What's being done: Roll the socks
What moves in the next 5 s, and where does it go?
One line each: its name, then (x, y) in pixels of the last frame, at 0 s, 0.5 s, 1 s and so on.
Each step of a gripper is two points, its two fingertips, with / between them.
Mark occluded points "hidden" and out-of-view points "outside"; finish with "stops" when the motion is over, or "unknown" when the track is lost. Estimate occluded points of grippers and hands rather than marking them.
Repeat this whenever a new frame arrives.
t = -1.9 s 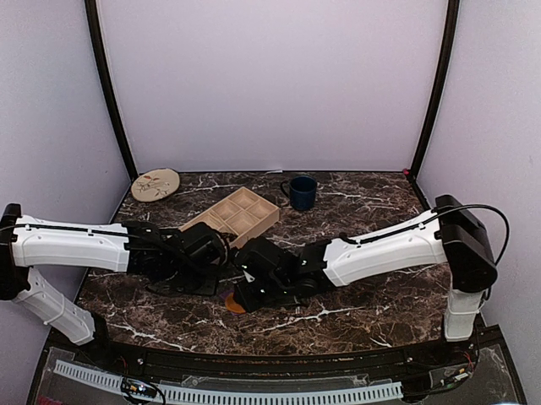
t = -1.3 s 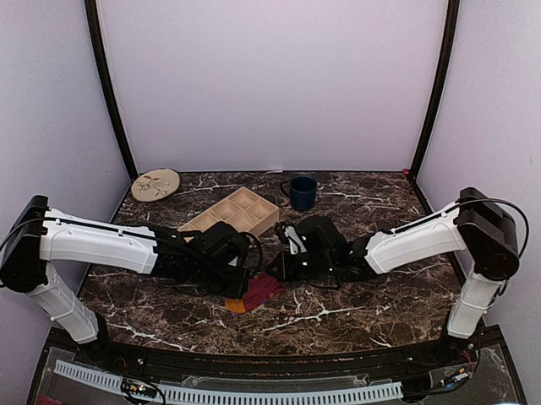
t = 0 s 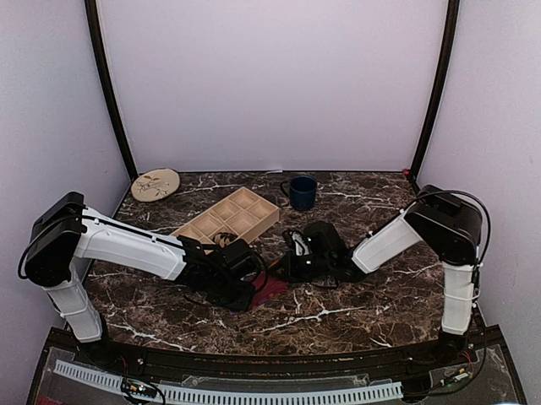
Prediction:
red, orange and purple socks: (260, 289) (261, 289) (261, 288) (259, 289) (257, 291) (256, 292) (261, 294) (270, 299) (274, 302) (281, 299) (289, 292)
robot's left gripper: (244, 304)/(245, 304) (245, 304)/(246, 304) (245, 303)/(245, 303) (242, 305)/(243, 305) (238, 306)/(238, 306) (235, 301)/(236, 301) (240, 281)/(242, 282) (239, 270)/(241, 271) (232, 313)/(233, 314) (254, 301)/(255, 301) (265, 274)/(266, 274)
robot's right gripper: (271, 271)/(271, 271) (279, 260)/(279, 260) (289, 257)/(296, 259) (281, 276)/(290, 277) (263, 263)/(269, 262) (270, 274)/(273, 274) (288, 281)/(291, 280) (302, 304)/(304, 304) (305, 304)/(308, 304) (311, 302)/(314, 302) (313, 303)/(317, 303)

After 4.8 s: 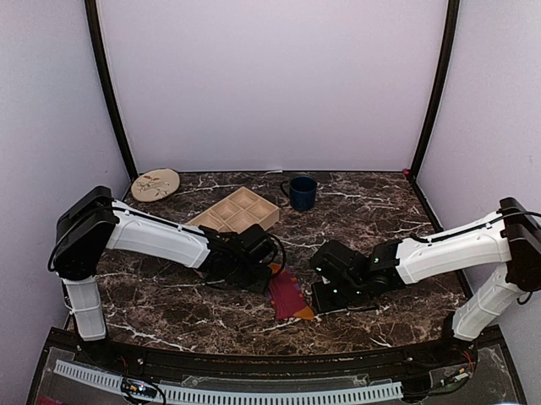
robot's left gripper: (260, 282)/(261, 282) (289, 264)/(289, 264) (270, 249)/(271, 249) (226, 247)/(236, 249) (198, 222)/(221, 227) (193, 228)/(217, 235) (191, 229)/(216, 236) (192, 230)/(217, 238) (198, 233)/(224, 243) (211, 246)/(237, 261) (246, 252)/(270, 275)
robot's right gripper: (314, 304)/(317, 303) (313, 301)/(317, 301) (306, 291)/(318, 287) (291, 319)/(303, 306) (278, 323)/(290, 310) (277, 322)/(288, 310) (279, 320)/(291, 308) (285, 319)/(290, 314) (286, 315)/(287, 315) (282, 311)/(282, 311) (293, 315)/(294, 315)

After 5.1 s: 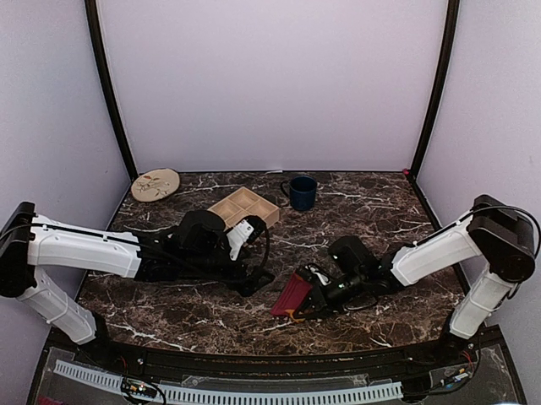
red, orange and purple socks: (296, 292) (296, 289) (299, 289) (301, 290) (301, 291) (303, 292) (304, 293) (305, 294) (306, 302) (308, 298) (308, 297)
robot's left gripper: (250, 253)/(273, 276) (258, 269)/(275, 296) (265, 279)/(276, 308) (277, 296)/(281, 323) (286, 295)/(288, 314) (287, 301)/(288, 317) (291, 306)/(292, 313) (298, 316)/(298, 317) (297, 326)/(297, 327) (301, 319)/(301, 320) (298, 319)/(298, 320)
robot's right gripper: (295, 316)/(295, 316) (293, 306)/(293, 306) (299, 307)/(299, 308) (301, 309)/(301, 310) (304, 312)/(304, 312) (306, 311)/(306, 311) (309, 312)/(309, 313) (311, 312)/(313, 314) (320, 308)/(327, 311) (329, 311)/(338, 308) (333, 309)/(342, 303)

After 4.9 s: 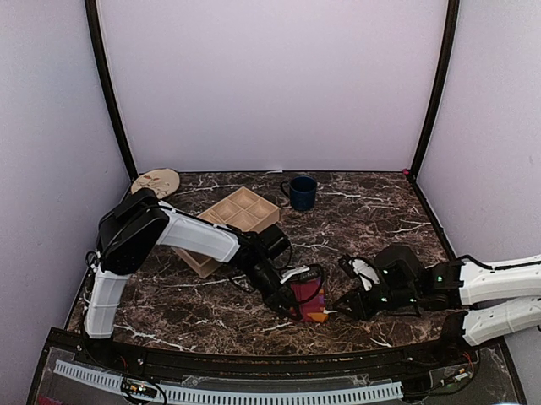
red, orange and purple socks: (308, 296) (307, 299) (304, 300) (302, 300) (301, 300) (300, 299) (300, 299) (300, 298) hidden hidden (293, 299)
robot's left gripper: (298, 319)/(299, 319) (296, 321)/(296, 322) (291, 320)/(291, 320) (289, 319)/(289, 319) (287, 320)/(287, 320) (286, 319)/(287, 319) (286, 318)/(287, 318) (287, 317)/(287, 317) (286, 318)/(287, 316) (278, 316)/(283, 313) (272, 299)/(280, 298)
robot's right gripper: (334, 307)/(342, 301) (318, 312)/(327, 301) (309, 330)/(315, 316) (305, 334)/(309, 319) (301, 326)/(306, 307) (300, 331)/(304, 311) (301, 336)/(303, 319) (302, 327)/(304, 316) (301, 319)/(302, 318) stops

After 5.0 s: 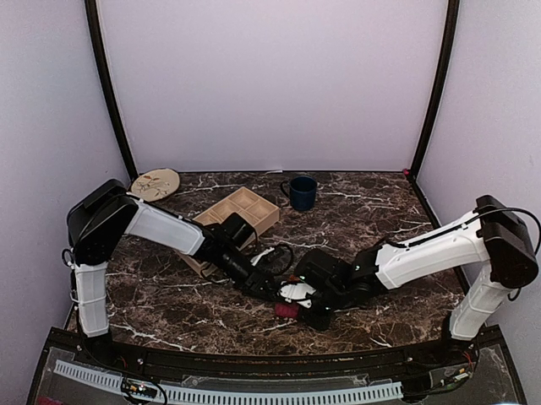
red, orange and purple socks: (293, 299) (294, 300) (294, 302) (294, 305) (294, 306) (294, 306) (294, 307) (295, 309) (297, 311) (296, 312) (300, 309)
robot's left gripper: (272, 299)/(280, 298) (266, 284)/(274, 287) (263, 290)/(270, 298) (275, 295)/(278, 307) (283, 307)/(283, 323) (284, 307)/(283, 324) (286, 315)/(285, 320) (287, 318)/(286, 320) (284, 319)/(284, 321) (283, 321)/(283, 323) (289, 319)/(288, 321)
robot's right gripper: (299, 319)/(299, 319) (298, 318)/(298, 318) (297, 319)/(297, 319) (298, 319)/(298, 319) (298, 321)/(298, 321) (298, 322)/(298, 321) (299, 323)/(299, 323) (299, 325)/(302, 322) (297, 323)/(302, 321) (303, 315)/(309, 315) (313, 291)/(321, 290)

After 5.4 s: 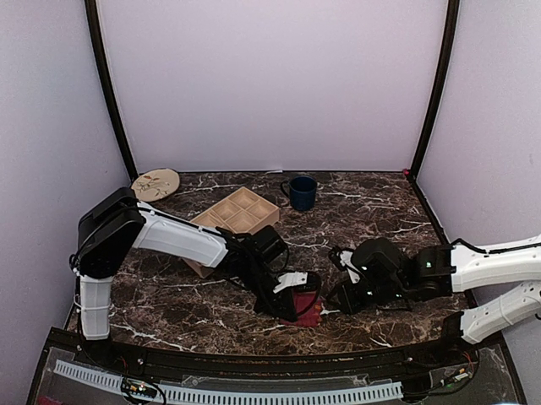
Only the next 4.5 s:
red, orange and purple socks: (303, 306) (302, 299) (303, 296) stops
robot's left gripper: (294, 317)/(294, 319) (295, 307)/(295, 308) (296, 310)/(295, 311) (296, 312)/(296, 313) (296, 312)/(296, 313) (297, 311)/(296, 313) (296, 304)/(296, 310) (293, 302)/(294, 307) (287, 295)/(290, 299) (277, 289)/(280, 293)
robot's right gripper: (328, 300)/(337, 295) (318, 319)/(328, 310) (304, 325)/(317, 308) (304, 325)/(314, 307) (308, 321)/(316, 306) (310, 317)/(313, 313) (309, 314)/(310, 312) (309, 313)/(310, 311) (309, 311)/(310, 309) (312, 308)/(313, 307)

